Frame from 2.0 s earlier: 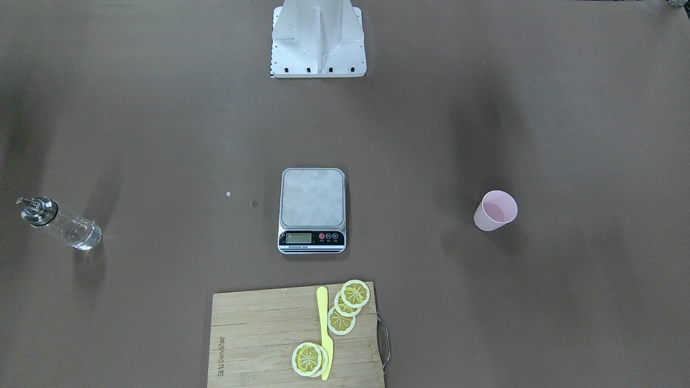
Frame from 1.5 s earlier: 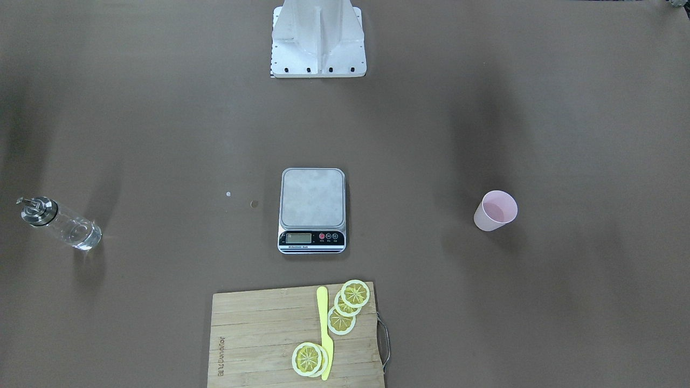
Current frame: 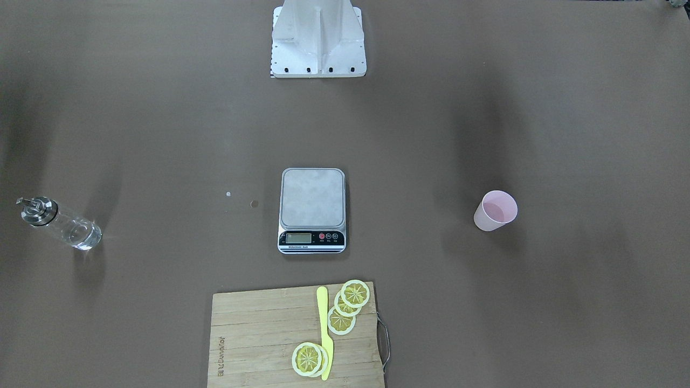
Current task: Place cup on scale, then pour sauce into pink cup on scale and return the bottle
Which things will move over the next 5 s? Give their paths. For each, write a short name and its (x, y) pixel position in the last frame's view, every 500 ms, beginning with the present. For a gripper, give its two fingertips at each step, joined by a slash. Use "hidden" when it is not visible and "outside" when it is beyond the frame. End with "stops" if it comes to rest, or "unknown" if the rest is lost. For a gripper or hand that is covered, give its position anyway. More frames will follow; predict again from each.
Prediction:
robot's left gripper: outside outside outside outside outside outside (688, 157)/(646, 162) (616, 169)/(578, 174) (572, 199)/(533, 206) (540, 213)/(505, 220) (537, 208)/(503, 215)

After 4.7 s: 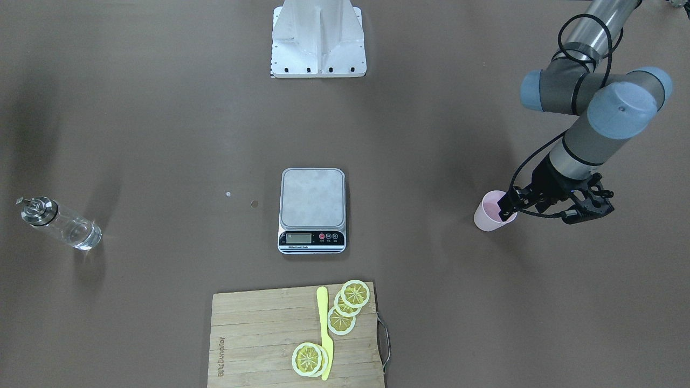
pink plastic cup: (496, 210) (496, 210) (496, 210) (496, 210) (495, 208) (486, 197) (467, 187) (413, 192) (360, 197) (323, 199) (319, 196)
robot's left gripper: (536, 210)/(502, 217) (534, 206)/(500, 212) (522, 202)/(490, 207) (514, 202)/(499, 205) (509, 201)/(501, 202) (503, 191)/(502, 192) (485, 180)/(484, 180) (408, 170)/(407, 170) (345, 178)/(344, 179) (335, 187)/(335, 188) (326, 180)/(325, 180)

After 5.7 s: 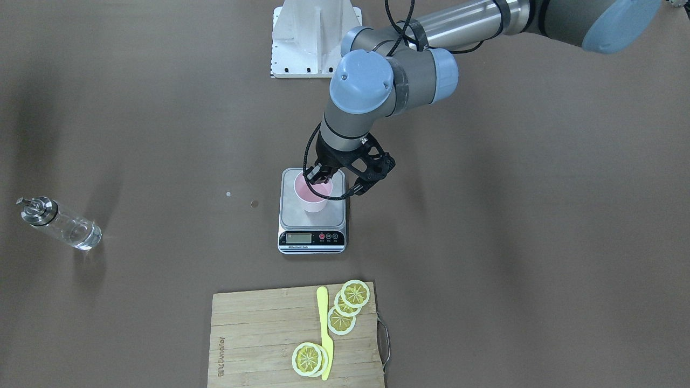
robot's left gripper: (326, 179)/(325, 180) (338, 171)/(316, 188) (348, 156)/(317, 178) (398, 146)/(366, 164) (432, 151)/(400, 168) (435, 150)/(403, 167) (438, 152)/(406, 169) (440, 154)/(407, 171) (441, 156)/(409, 173) (443, 160)/(411, 176) (446, 161)/(414, 179)
robot's right gripper: outside outside outside outside (15, 135)/outside (46, 138)/(1, 149) (52, 159)/(7, 171) (56, 177)/(11, 191) (81, 182)/(37, 198) (73, 195)/(26, 210) (82, 204)/(35, 219)

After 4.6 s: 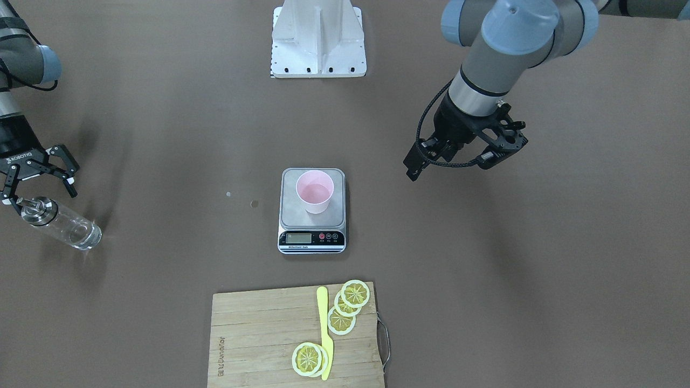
clear glass bottle with metal spout: (63, 223) (63, 223) (63, 223) (63, 223) (63, 223) (63, 223) (64, 224) (65, 225) (83, 225) (102, 225) (120, 224)
robot's left gripper: (444, 160)/(412, 177) (446, 162)/(415, 179) (447, 166)/(415, 183) (447, 167)/(415, 185) (447, 168)/(416, 185) (446, 168)/(415, 185) (446, 168)/(415, 185) (446, 168)/(415, 185) (452, 170)/(419, 186) (468, 175)/(434, 190) (490, 181)/(454, 195)
robot's right gripper: (73, 197)/(27, 212) (83, 206)/(35, 222) (85, 212)/(37, 227) (88, 218)/(41, 233) (92, 220)/(45, 235) (91, 221)/(44, 236) (86, 224)/(48, 235) (86, 225)/(52, 236) (90, 245)/(52, 258) (100, 251)/(55, 261) (140, 233)/(97, 238)

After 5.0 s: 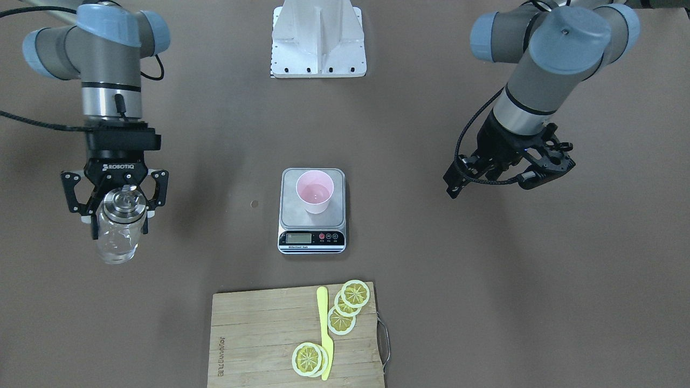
clear glass bottle with metal spout: (121, 224) (147, 207) (174, 191) (194, 180) (202, 185) (222, 192) (231, 198) (234, 203) stops
robot's left gripper: (490, 181)/(455, 195) (522, 186)/(486, 199) (541, 188)/(505, 201) (547, 189)/(512, 203) (550, 189)/(514, 203) (553, 189)/(518, 203) (556, 192)/(522, 205) (559, 197)/(525, 210) (568, 199)/(534, 213) stops
robot's right gripper: (141, 233)/(98, 237) (178, 202)/(142, 199) (191, 192)/(162, 186) (200, 192)/(177, 184) (202, 196)/(184, 186) (223, 204)/(209, 194) (239, 210)/(227, 200) (237, 216)/(227, 205) (235, 221)/(227, 208) stops

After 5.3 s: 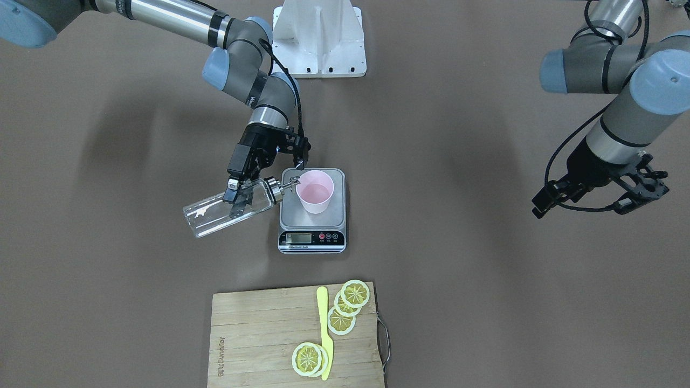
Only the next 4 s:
clear glass bottle with metal spout: (234, 207) (235, 205) (235, 203) (236, 200) (237, 198) (236, 198) (229, 199) (208, 196) (188, 193)
robot's right gripper: (232, 221)/(225, 206) (232, 220)/(225, 205) (232, 219)/(226, 202) (232, 217)/(226, 200) (234, 214)/(228, 194) (234, 215)/(225, 195) (238, 216)/(223, 201) (240, 218)/(219, 206) (208, 210)/(178, 201)

